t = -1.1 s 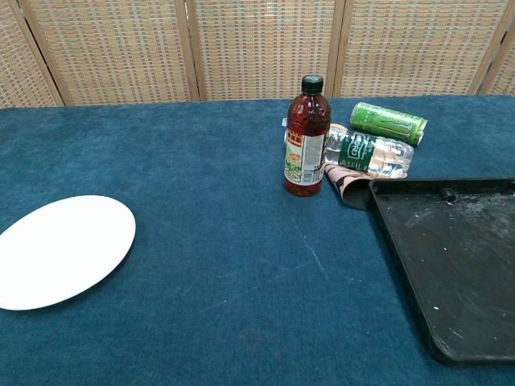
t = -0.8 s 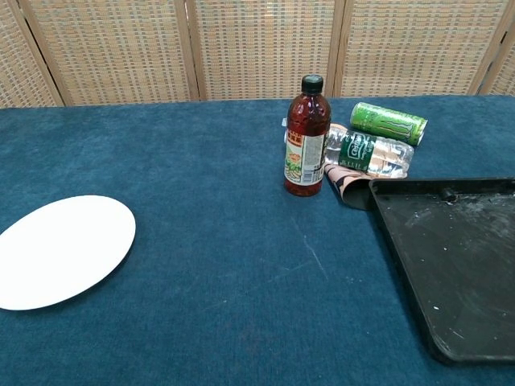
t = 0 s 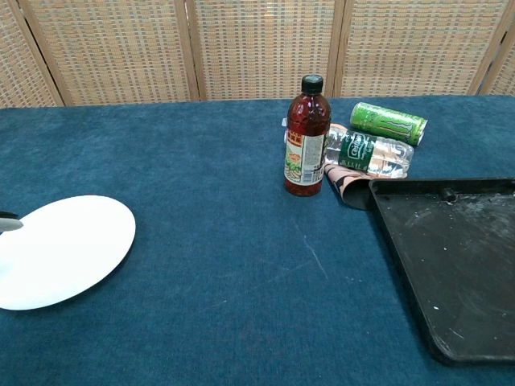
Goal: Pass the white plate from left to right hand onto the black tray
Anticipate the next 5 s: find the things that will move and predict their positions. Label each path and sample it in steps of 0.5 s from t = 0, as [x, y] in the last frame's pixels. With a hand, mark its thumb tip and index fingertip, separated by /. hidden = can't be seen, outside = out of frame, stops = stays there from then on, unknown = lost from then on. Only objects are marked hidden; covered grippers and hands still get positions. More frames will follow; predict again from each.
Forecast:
white plate: [60, 253] [60, 253] [60, 251] [64, 244] [62, 219] [53, 170] [155, 168] [276, 207] [309, 238] [299, 261] [299, 261]
left robot hand: [0, 302]/[23, 224] [0, 309]/[43, 231] [4, 308]/[60, 235] [18, 293]/[61, 246] [19, 241]/[32, 231] [6, 153]/[15, 138] [104, 134]/[115, 128] [235, 168]/[247, 161] [226, 212]/[266, 172] [148, 254]/[225, 167] [79, 203]/[143, 115]

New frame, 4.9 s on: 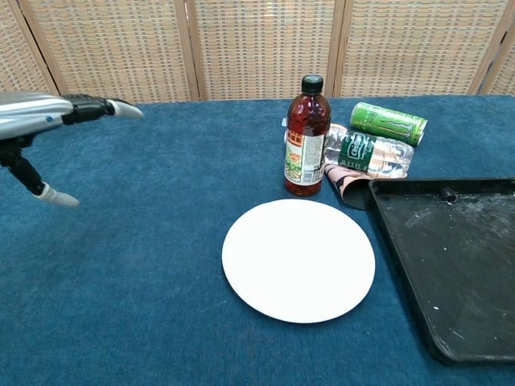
white plate: [299, 261] [299, 261] [299, 261] [299, 261] [298, 260] [290, 248] [272, 226] [277, 223] [356, 195] [471, 157] [491, 203]
right robot hand: outside [503, 285]/[400, 187] [409, 328]/[298, 258] [368, 331]/[267, 279] [347, 326]/[259, 279] [321, 299]/[255, 263] [293, 247]/[265, 235] [305, 223]/[298, 224] [392, 160]/[381, 161] [513, 134]/[511, 129] [513, 181]/[513, 174]

